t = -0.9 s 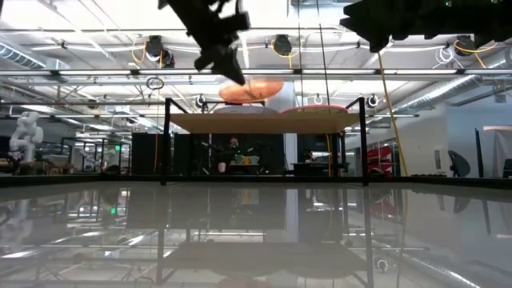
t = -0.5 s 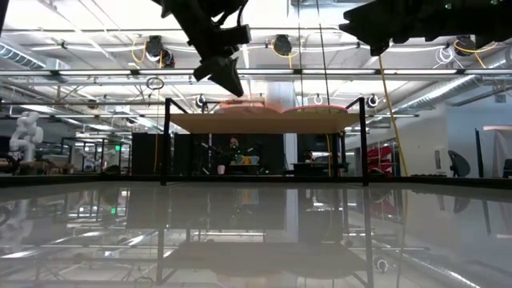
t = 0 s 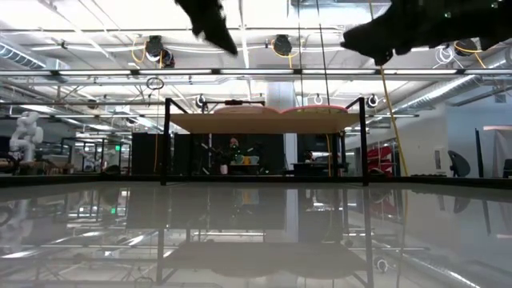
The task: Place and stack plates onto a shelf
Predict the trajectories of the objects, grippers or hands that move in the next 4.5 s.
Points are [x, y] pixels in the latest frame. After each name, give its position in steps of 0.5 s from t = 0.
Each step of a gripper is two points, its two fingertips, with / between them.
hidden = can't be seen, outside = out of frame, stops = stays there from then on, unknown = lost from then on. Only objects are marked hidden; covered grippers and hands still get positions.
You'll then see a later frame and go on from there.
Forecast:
robot's left gripper: [237, 57]/[237, 61] outside [143, 3]/[143, 3] [131, 33]/[131, 32] [129, 66]/[129, 66] stops
robot's right gripper: [345, 31]/[341, 40] [389, 14]/[381, 23] [406, 18]/[405, 19] [417, 34]/[417, 34] [405, 73]/[405, 73] stops

